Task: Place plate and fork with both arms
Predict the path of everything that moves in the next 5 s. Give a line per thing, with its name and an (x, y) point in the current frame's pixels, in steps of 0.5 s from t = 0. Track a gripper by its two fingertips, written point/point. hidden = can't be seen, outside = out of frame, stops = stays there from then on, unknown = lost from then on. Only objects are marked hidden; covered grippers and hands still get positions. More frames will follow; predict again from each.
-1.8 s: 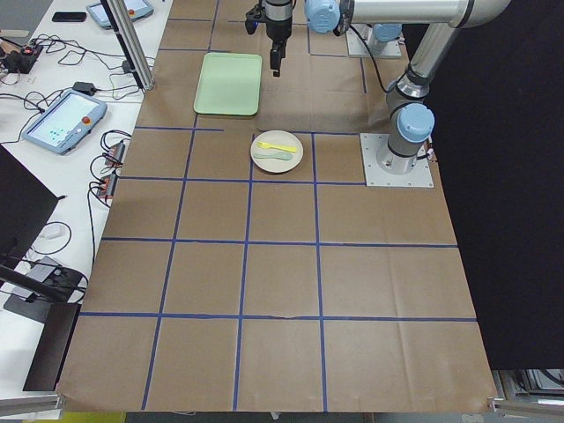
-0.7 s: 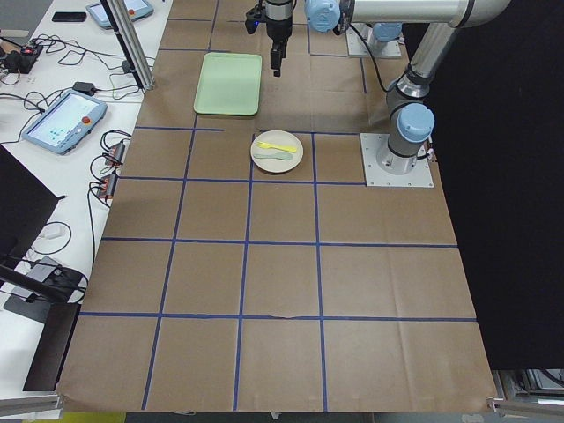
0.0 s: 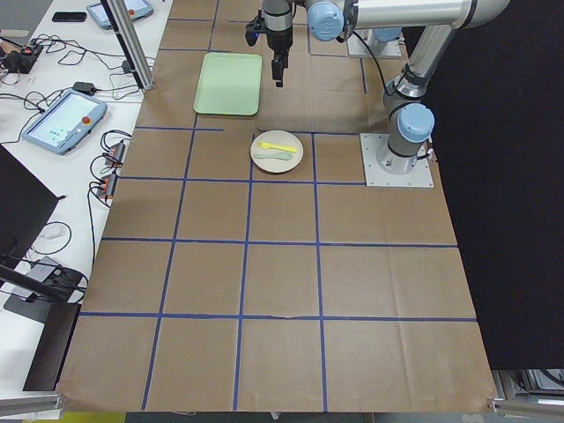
round white plate: (277, 152) (277, 152) (277, 152) (277, 152) (277, 152) (277, 152) (277, 152) (277, 151) (275, 146) (273, 138) (262, 123)
yellow plastic fork: (277, 147) (277, 147) (277, 147) (277, 147) (277, 147) (277, 147) (277, 147) (277, 147) (276, 142) (274, 134) (263, 120)
robot's left gripper: (280, 87)/(284, 70) (282, 115)/(285, 96) (286, 149)/(288, 128) (282, 163)/(283, 141) (274, 175)/(275, 153) (273, 183)/(275, 161) (275, 179)/(276, 161) (275, 174)/(276, 166) (274, 169)/(274, 168) (272, 159)/(272, 159) (267, 146)/(267, 145)

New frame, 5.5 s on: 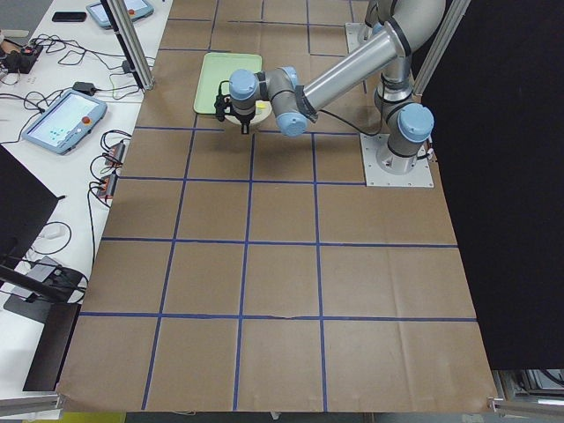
round white plate: (248, 107) (232, 91) (225, 84) stops
yellow plastic fork: (248, 104) hidden hidden hidden hidden hidden hidden hidden hidden (225, 78) (225, 78)
pale green spoon: (246, 111) hidden hidden hidden hidden hidden hidden hidden hidden (222, 85) (222, 85)
robot's left gripper: (246, 127)/(246, 126) (226, 109)/(226, 108) (220, 100)/(220, 99) (221, 101)/(221, 100) (223, 100)/(223, 100) (222, 98)/(222, 97) (222, 98)/(222, 96) (220, 97)/(221, 86) (230, 83)/(232, 63) (264, 69)/(267, 52) (296, 71)/(300, 54)

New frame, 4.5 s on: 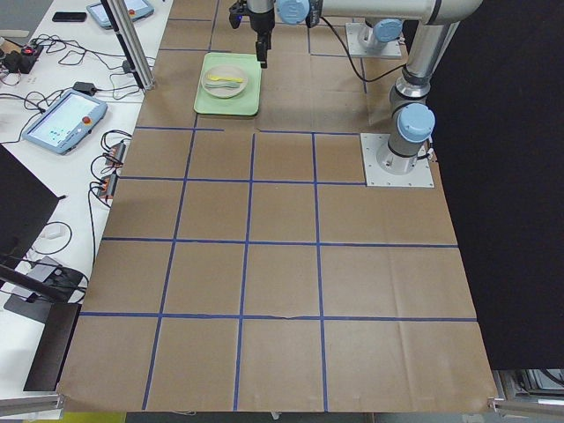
robot's left gripper: (265, 69)/(268, 52) (296, 71)/(300, 54) (299, 69)/(301, 50) (296, 69)/(301, 51) (294, 73)/(299, 56) (290, 73)/(295, 56) stops
robot's right gripper: outside outside (240, 13)/(241, 1) (229, 40)/(231, 27) (226, 58)/(227, 45) (225, 70)/(227, 58) (226, 77)/(227, 68) (226, 78)/(227, 72) (226, 81)/(227, 75) stops

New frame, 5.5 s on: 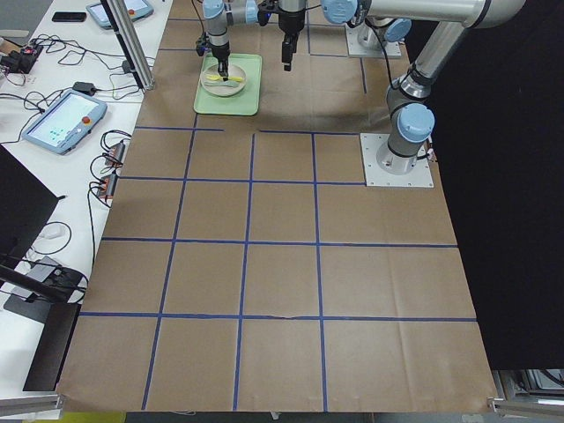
yellow plastic fork: (225, 78) (226, 67) (227, 56) (229, 50) (230, 55) stops
robot's right gripper: (226, 80)/(226, 78) (223, 73)/(224, 71) (227, 58)/(227, 56) (233, 49)/(233, 47) (234, 57)/(234, 55) (234, 63)/(234, 61) (232, 61)/(233, 58) (229, 54)/(232, 43) (240, 31)/(241, 18) (261, 5)/outside outside

